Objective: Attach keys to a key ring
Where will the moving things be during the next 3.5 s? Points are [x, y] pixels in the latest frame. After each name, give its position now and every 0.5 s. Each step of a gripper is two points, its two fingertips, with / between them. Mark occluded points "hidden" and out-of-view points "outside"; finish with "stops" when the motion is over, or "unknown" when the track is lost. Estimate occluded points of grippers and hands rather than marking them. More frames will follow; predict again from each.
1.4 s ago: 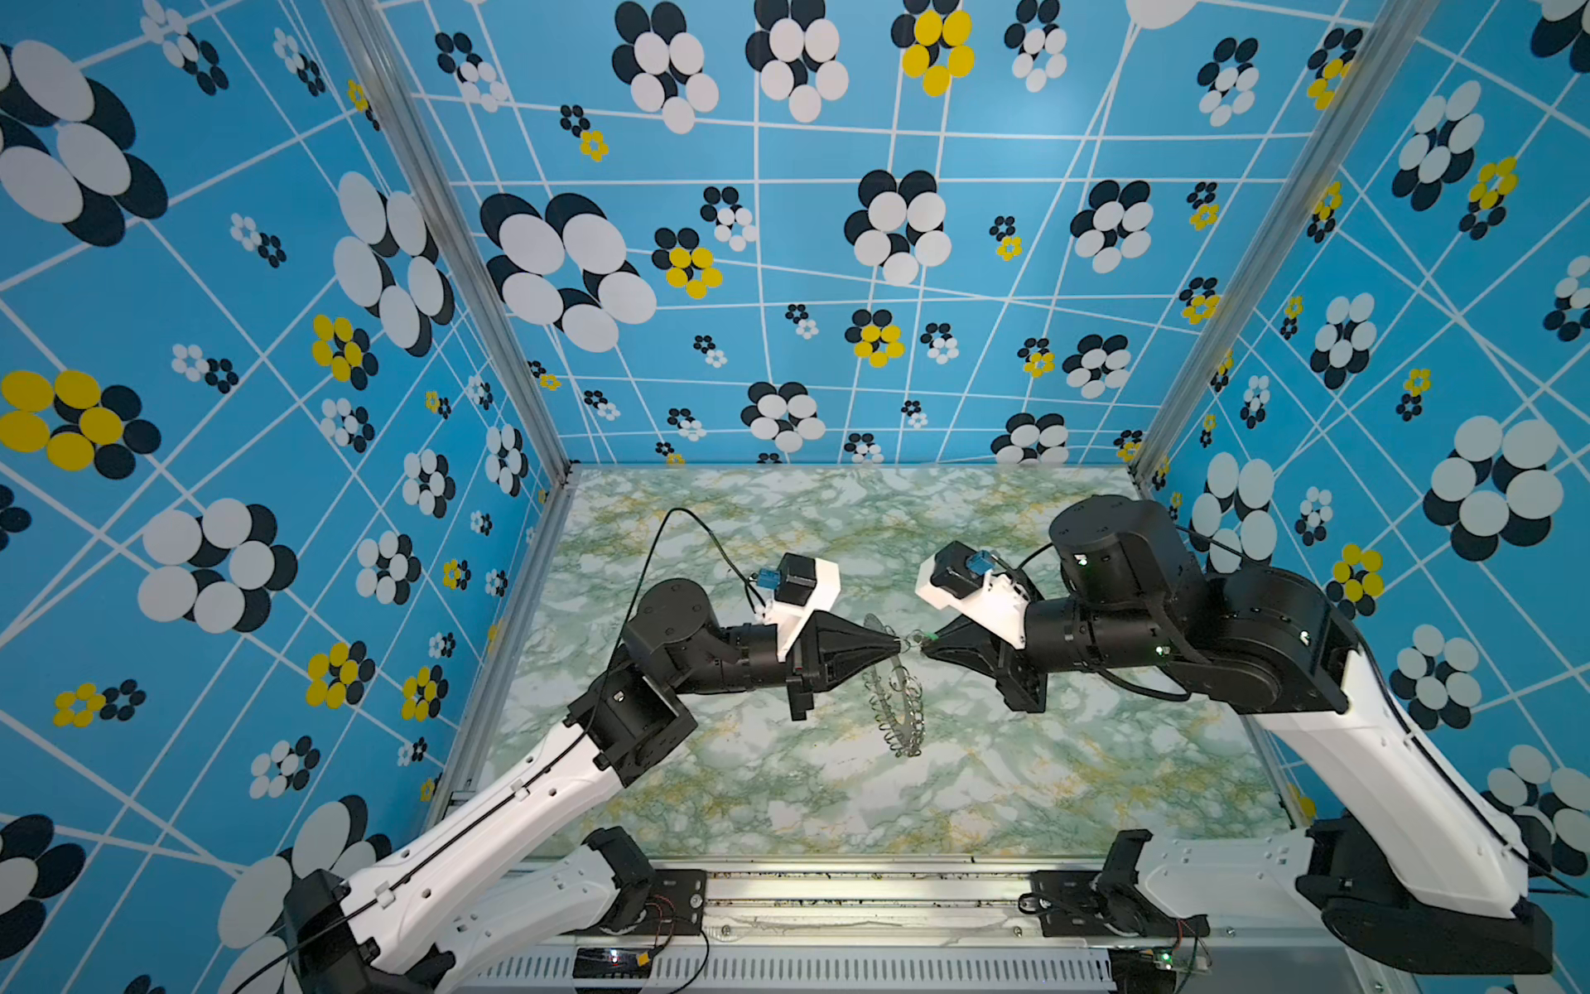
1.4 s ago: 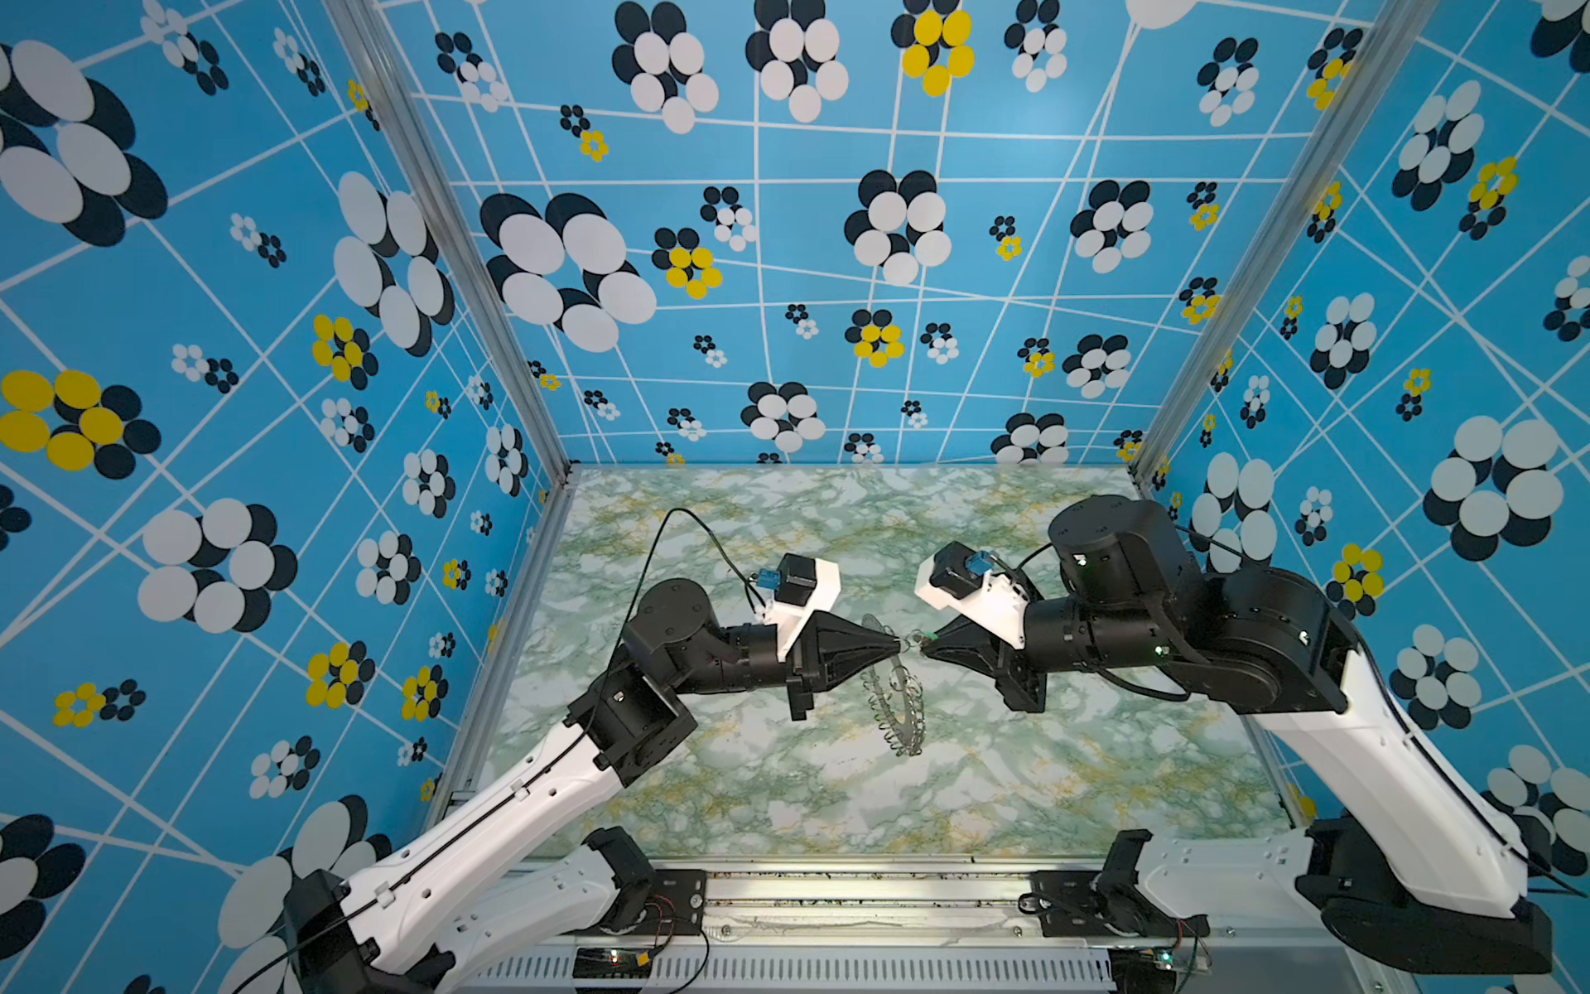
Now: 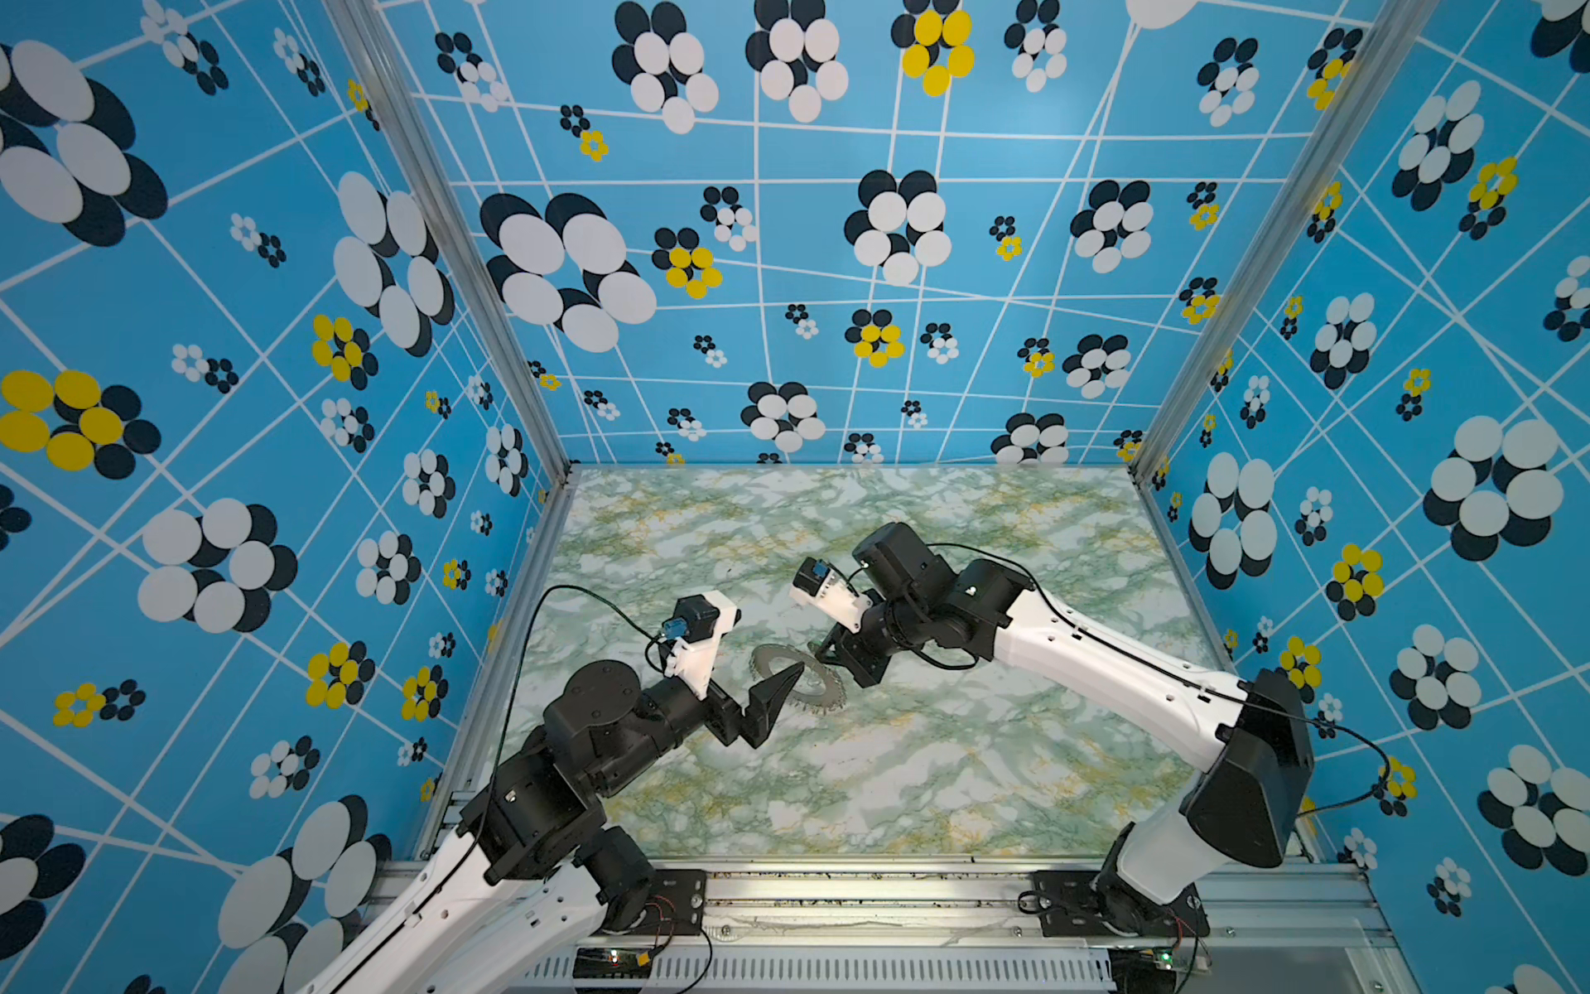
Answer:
metal disc with key rings: [800, 678] [843, 676] [879, 674] stops
robot's left gripper: [743, 615]/[801, 665] [746, 615]/[805, 664] [753, 616]/[811, 664] [741, 608]/[802, 647] [669, 603]/[734, 613] [628, 604]/[691, 604] [636, 601]/[696, 603] [640, 599]/[699, 601]
robot's right gripper: [820, 656]/[820, 655] [878, 645]/[878, 645] [928, 669]/[928, 669] [958, 674]/[980, 664] [984, 612]/[1042, 605] [1010, 602]/[1070, 595] [1016, 598]/[1077, 595] [1021, 592]/[1082, 591]

